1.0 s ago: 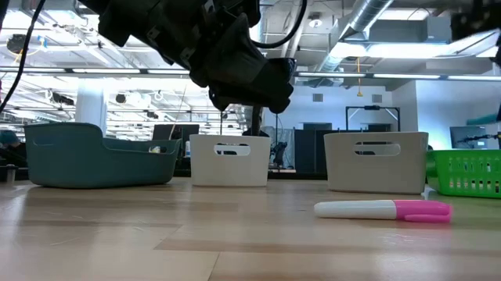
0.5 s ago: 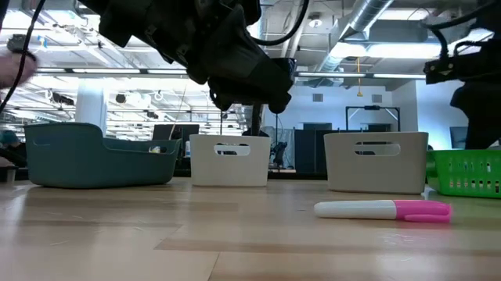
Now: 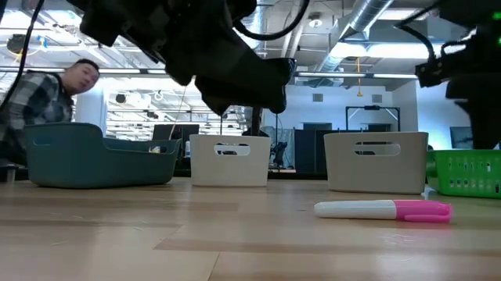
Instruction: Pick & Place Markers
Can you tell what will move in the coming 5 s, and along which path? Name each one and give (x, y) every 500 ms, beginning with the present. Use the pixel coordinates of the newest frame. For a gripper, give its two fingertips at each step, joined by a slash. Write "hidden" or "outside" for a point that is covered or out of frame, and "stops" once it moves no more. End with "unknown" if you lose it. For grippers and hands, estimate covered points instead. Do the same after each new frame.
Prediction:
white marker with pink cap: (383, 210) (383, 210) (384, 210) (388, 209) (388, 205) (410, 203) (413, 196) (437, 152) (469, 141) hidden hidden
robot's left gripper: (282, 97)/(279, 83) (323, 136)/(323, 126) (323, 204)/(323, 205) (328, 204)/(330, 205) (327, 206)/(328, 206) (327, 206)/(327, 206) (329, 204)/(329, 204) (330, 202)/(330, 202) (331, 199)/(331, 199) (329, 183)/(329, 183) (239, 78)/(237, 73)
robot's right gripper: (478, 159)/(484, 153) (412, 73)/(419, 76) outside/(360, 13) (372, 21)/(371, 36) (437, 150)/(415, 153) (401, 206)/(388, 197) (408, 223)/(398, 213) (429, 206)/(423, 203) (483, 103)/(481, 102) (484, 159)/(482, 156) (481, 156)/(478, 152)

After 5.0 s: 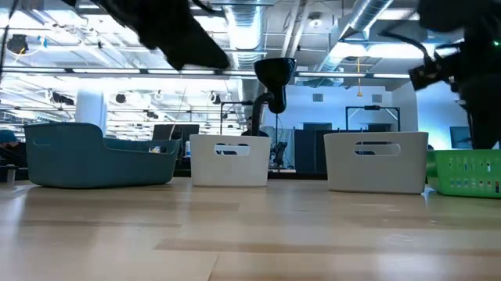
robot's left gripper: (239, 78)/(237, 73) (146, 15)/(142, 8) (128, 36)/(128, 36) (145, 53)/(145, 53) stops
robot's right gripper: (481, 156)/(478, 152) (398, 40)/(395, 43) outside (394, 36)/(393, 38) (401, 63)/(400, 63) (397, 68)/(396, 68) stops

